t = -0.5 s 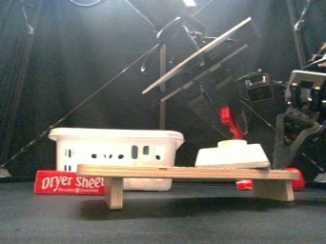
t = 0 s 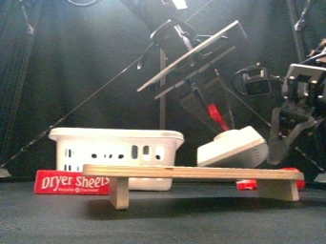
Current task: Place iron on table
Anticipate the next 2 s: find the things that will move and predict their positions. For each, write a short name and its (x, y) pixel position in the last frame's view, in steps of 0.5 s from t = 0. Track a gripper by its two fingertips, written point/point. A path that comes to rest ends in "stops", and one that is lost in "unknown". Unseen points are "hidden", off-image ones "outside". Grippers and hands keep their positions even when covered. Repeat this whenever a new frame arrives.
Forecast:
white toy iron with red handle: (232, 145) (220, 123) (217, 136) (215, 150) (213, 160)
left gripper: (219, 134)/(233, 129) (211, 110)/(224, 106) (210, 125)/(221, 122) (209, 141)/(219, 139) (208, 153)/(218, 152)
right gripper: (274, 164)/(269, 161) (262, 135)/(258, 133) (268, 139)/(264, 137) (274, 143)/(270, 141) (279, 146)/(275, 144)

